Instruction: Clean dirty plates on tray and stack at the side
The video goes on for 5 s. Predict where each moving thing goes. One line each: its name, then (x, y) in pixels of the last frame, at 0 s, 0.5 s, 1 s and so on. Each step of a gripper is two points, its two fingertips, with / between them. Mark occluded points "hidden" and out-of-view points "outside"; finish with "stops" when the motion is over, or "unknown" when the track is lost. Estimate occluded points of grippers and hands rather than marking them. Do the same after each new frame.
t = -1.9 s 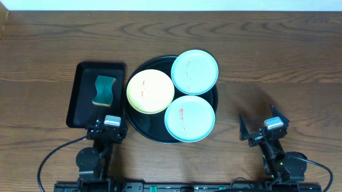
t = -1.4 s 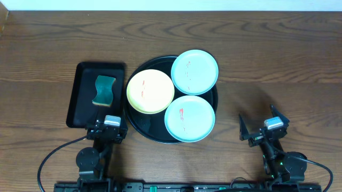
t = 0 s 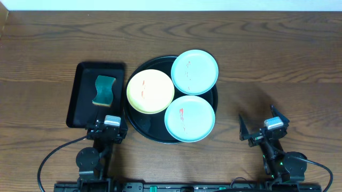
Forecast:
robot's left gripper: (100, 107)/(122, 111) (100, 107)/(122, 111) (100, 107)/(123, 111) (95, 95)/(119, 97) (102, 78)/(123, 78) (113, 79)/(132, 78) (97, 84)/(118, 79) (88, 85)/(109, 79) stops
robot's right gripper: (240, 114)/(269, 105) (240, 114)/(269, 105) (242, 112)/(272, 104) (246, 105)/(277, 98) (245, 85)/(273, 79) (226, 69)/(245, 64) (192, 72)/(208, 72) (172, 85)/(177, 85) (174, 90)/(176, 90) (173, 90)/(173, 90) (173, 91)/(173, 91)

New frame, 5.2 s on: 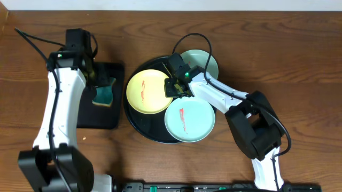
green sponge: (104, 91) (104, 91) (105, 91) (105, 91) (105, 91) (103, 90) (99, 83) (97, 78) (110, 78) (137, 86) (145, 89)
robot's left gripper: (84, 84)/(103, 80) (97, 90)/(112, 89) (101, 91)/(112, 91) (105, 90)/(106, 90) (100, 89)/(111, 89) (105, 91)/(106, 91) (101, 85)/(102, 85) (95, 76)/(96, 75) (110, 72)/(111, 72) (136, 86)/(138, 86) (143, 92)/(145, 92)

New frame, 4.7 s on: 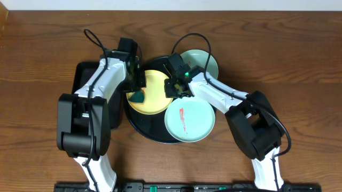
green sponge: (138, 89) (150, 90) (139, 86) (149, 87) (151, 84) (148, 88) (146, 88) (144, 86) (135, 81) (120, 73) (106, 66)
yellow plate: (150, 92) (150, 92) (150, 92) (150, 93) (150, 93) (151, 98) (150, 98) (150, 97) (150, 91) (150, 84) (150, 76)
light blue plate: (190, 118) (190, 118) (190, 118) (191, 118) (191, 118) (195, 114) (195, 115) (194, 117) stops
light blue plate: (194, 72) (194, 72) (194, 72) (194, 71) (193, 71) (189, 68) (189, 68) (191, 70) stops
robot's left gripper: (137, 89)/(138, 89) (150, 90)/(151, 90) (137, 85)/(138, 85) (151, 94)/(152, 94) (148, 81)/(149, 81) (146, 86)/(147, 86) (139, 98)/(141, 98) (150, 95)/(151, 95) (119, 59)/(120, 59) (99, 61)/(100, 61) (98, 62)/(100, 61)
robot's right gripper: (173, 91)/(173, 91) (173, 91)/(173, 91) (173, 91)/(173, 91) (173, 91)/(173, 91) (173, 91)/(173, 91) (173, 91)/(173, 91) (172, 92)/(172, 92) (173, 92)/(173, 92) (173, 93)/(173, 93) (175, 81)/(175, 81) (170, 73)/(170, 73)

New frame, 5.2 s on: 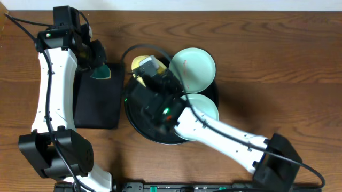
green sponge: (100, 63) (100, 63) (100, 64) (101, 68) (102, 69) (102, 69) (102, 69) (102, 69) (102, 69) (102, 69) (105, 70)
yellow plate: (150, 73) (155, 72) (150, 81) (187, 66) (246, 71) (254, 81) (247, 90) (244, 95) stops
light blue plate: (193, 117) (193, 117) (193, 117) (193, 117) (193, 117) (193, 117) (193, 117) (193, 117) (193, 117) (184, 117) (166, 113)
robot's left gripper: (98, 62)/(100, 61) (98, 62)/(100, 61) (99, 62)/(100, 62) (100, 67)/(101, 66) stops
robot's right gripper: (168, 70)/(168, 70) (166, 70)/(166, 70) (163, 81)/(163, 81) (210, 58)/(210, 58) (288, 73)/(288, 73) (275, 91)/(275, 91) (268, 95)/(270, 96) (255, 88)/(265, 90) (216, 108)/(225, 109) (210, 114)/(210, 114) (187, 112)/(187, 112)

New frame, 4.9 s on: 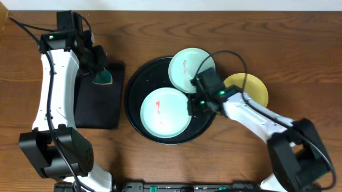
green sponge: (102, 69) (121, 74) (135, 93) (152, 107) (157, 110) (164, 108) (156, 113) (166, 119) (160, 106) (164, 107) (167, 111)
robot's left gripper: (100, 67)/(101, 67) (121, 72)/(122, 72) (135, 91)/(136, 90) (153, 108)/(154, 108) (159, 111)/(160, 111) (169, 104)/(170, 103) (157, 112)/(158, 112) (166, 118)/(168, 118) (160, 103)/(161, 103) (154, 114)/(156, 114) (167, 105)/(169, 105)

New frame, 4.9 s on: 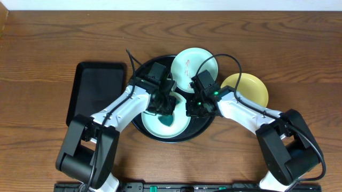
green sponge: (169, 111) (156, 107) (170, 121) (158, 105) (140, 90) (127, 81) stops
light blue plate: (166, 114) (166, 114) (166, 115) (166, 114) (166, 113) (167, 113) (167, 113) (166, 113) (167, 108) (178, 97) (177, 90)
robot's left gripper: (170, 109)/(171, 109) (149, 106)/(150, 106) (171, 119)/(172, 119) (157, 99)/(158, 99) (129, 79)/(130, 78) (125, 78)/(127, 78) stops
robot's right gripper: (189, 110)/(189, 110) (189, 110)/(189, 110) (189, 110)/(189, 110) (189, 111)/(189, 111) (190, 109)/(190, 109) (195, 90)/(195, 90) (191, 106)/(194, 106) (189, 110)/(189, 110) (189, 107)/(189, 107) (201, 89)/(201, 89) (196, 84)/(196, 84)

